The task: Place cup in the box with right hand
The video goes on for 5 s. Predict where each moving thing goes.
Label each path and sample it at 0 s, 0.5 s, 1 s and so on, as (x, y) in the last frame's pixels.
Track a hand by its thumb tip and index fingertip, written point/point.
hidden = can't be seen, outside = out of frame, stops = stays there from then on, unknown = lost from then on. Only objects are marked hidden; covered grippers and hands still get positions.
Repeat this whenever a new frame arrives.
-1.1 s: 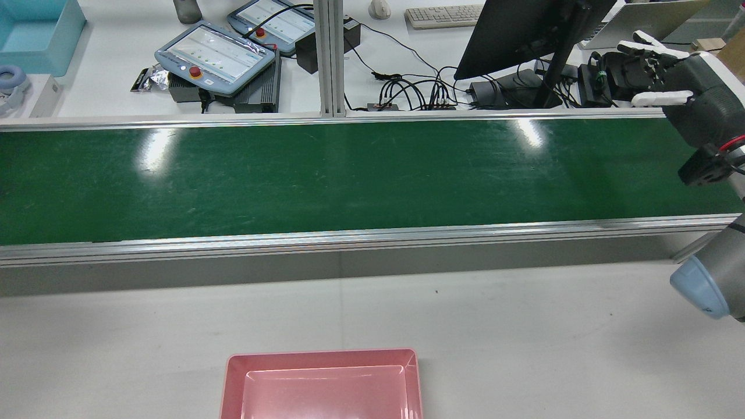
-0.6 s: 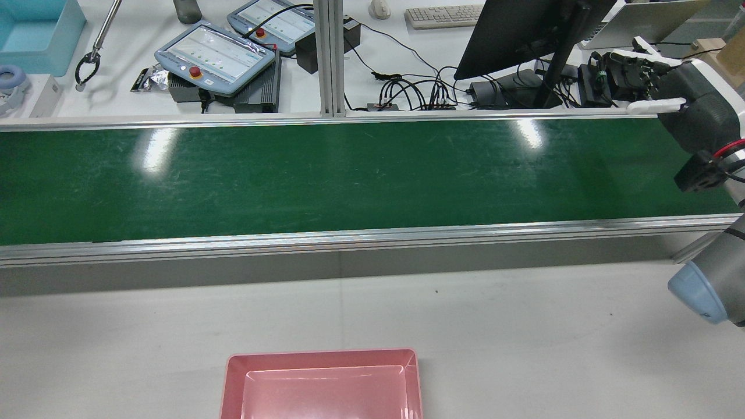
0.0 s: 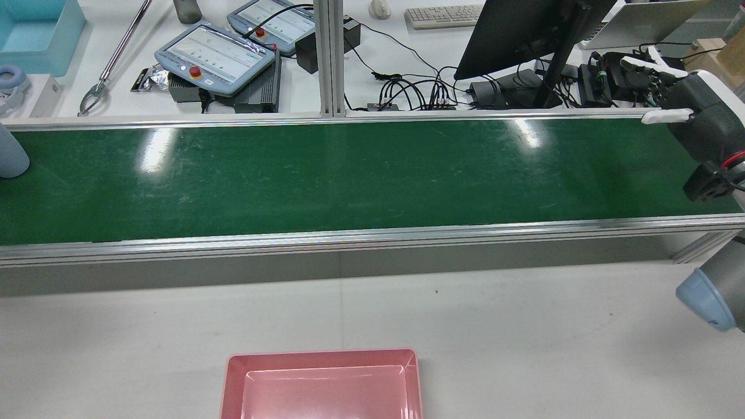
blue plastic cup: (2, 148) (57, 142) (129, 139) (202, 137) (275, 136) (347, 134) (417, 132) (481, 130) (541, 129) (588, 126) (592, 122)
right robot hand: (641, 120)/(622, 59) (651, 118)/(634, 61) (666, 123)/(652, 54) (647, 121)/(634, 56) (613, 122)/(602, 60) (592, 129)/(580, 68) (586, 139)/(570, 76) (584, 146)/(566, 82) (576, 149)/(560, 89) (568, 144)/(560, 93) (566, 139)/(563, 101)

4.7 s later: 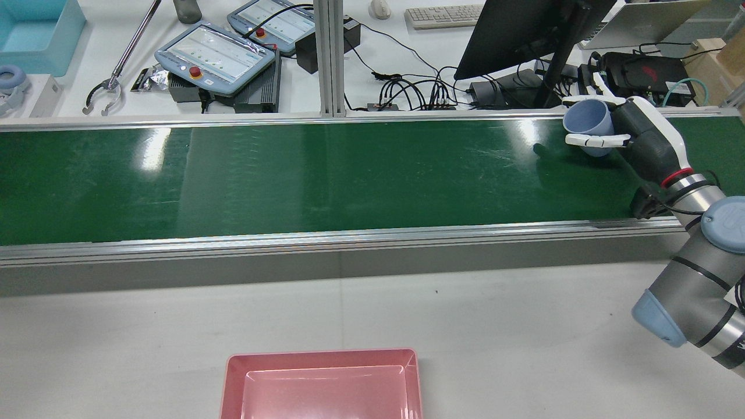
blue plastic cup: (589, 126) (594, 120) (581, 98) (543, 104) (494, 146) (433, 233) (370, 329) (345, 355) (320, 382) (297, 404) (287, 389)
right robot hand: (566, 139)/(561, 99) (567, 139)/(564, 102) (552, 121)/(550, 83) (514, 134)/(509, 91) (467, 182)/(454, 133) (411, 273)/(383, 216) (361, 363)/(317, 295) (386, 342)/(336, 257) (411, 321)/(355, 219) (445, 285)/(389, 173) (552, 153)/(530, 76)

